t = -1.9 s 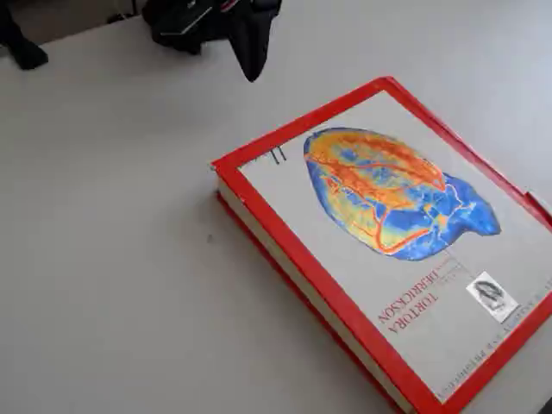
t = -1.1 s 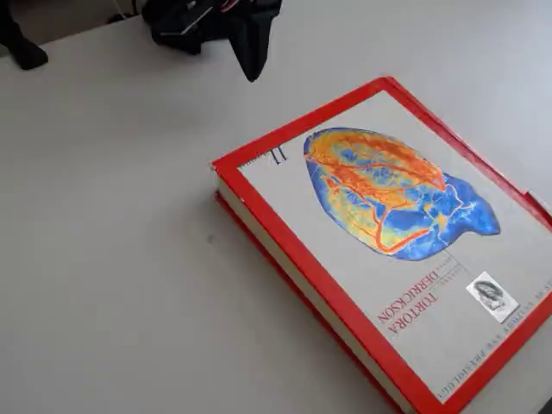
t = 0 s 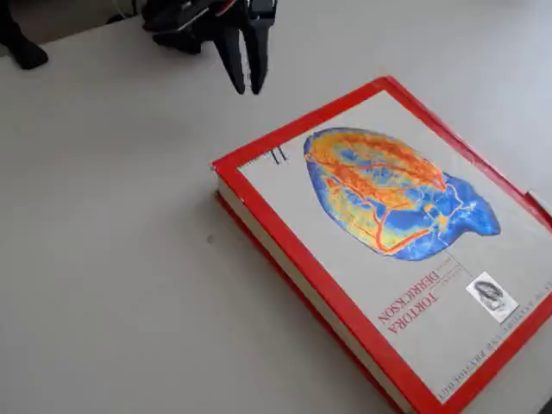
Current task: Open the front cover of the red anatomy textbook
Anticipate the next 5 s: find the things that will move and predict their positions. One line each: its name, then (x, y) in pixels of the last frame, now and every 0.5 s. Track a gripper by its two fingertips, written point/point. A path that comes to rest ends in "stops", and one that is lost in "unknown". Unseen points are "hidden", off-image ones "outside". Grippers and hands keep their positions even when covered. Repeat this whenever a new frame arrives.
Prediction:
red anatomy textbook front cover: (400, 228) (400, 228) (400, 228) (401, 226) (415, 211) (436, 179) (469, 122) (496, 77) (503, 82) (506, 101) (506, 122)
black robot gripper: (241, 93)/(256, 93) (240, 121)/(260, 126) (240, 149)/(264, 159) (230, 154)/(254, 163) (242, 124)/(269, 136) (249, 105)/(278, 120) outside outside outside outside outside

